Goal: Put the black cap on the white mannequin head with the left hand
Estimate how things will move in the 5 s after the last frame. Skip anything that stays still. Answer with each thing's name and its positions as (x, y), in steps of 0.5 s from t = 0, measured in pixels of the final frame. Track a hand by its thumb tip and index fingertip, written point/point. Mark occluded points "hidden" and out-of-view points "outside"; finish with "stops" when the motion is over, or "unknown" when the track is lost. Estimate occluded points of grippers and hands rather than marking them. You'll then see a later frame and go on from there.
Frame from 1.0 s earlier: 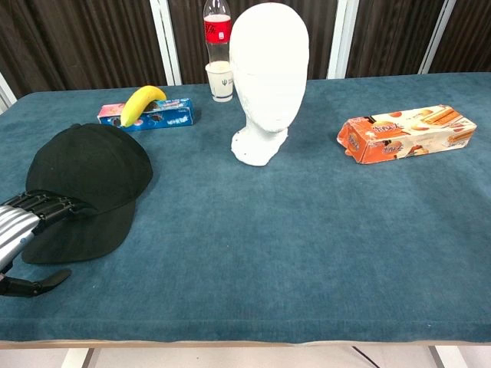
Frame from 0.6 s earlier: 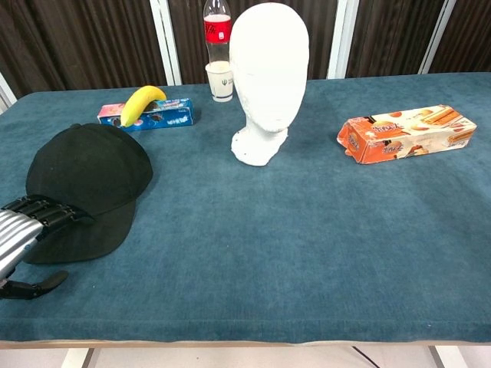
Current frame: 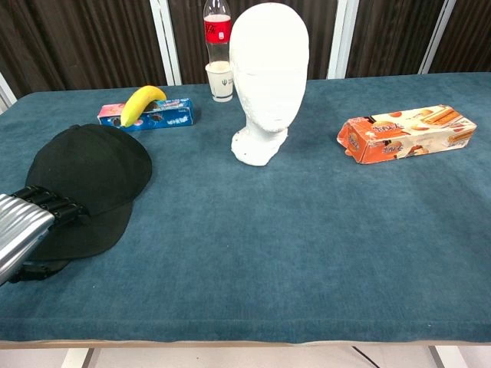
black baseball cap: (85, 191) (86, 173) (77, 113) (42, 15) hidden hidden (269, 0) (276, 6) (279, 37) (269, 50) (269, 50)
left robot hand: (72, 258)/(83, 223) (71, 226)/(71, 213) (38, 143)/(27, 136) outside outside outside outside (243, 26)/(243, 9) (248, 75)/(249, 60) (215, 107)/(255, 15) (163, 132)/(195, 37)

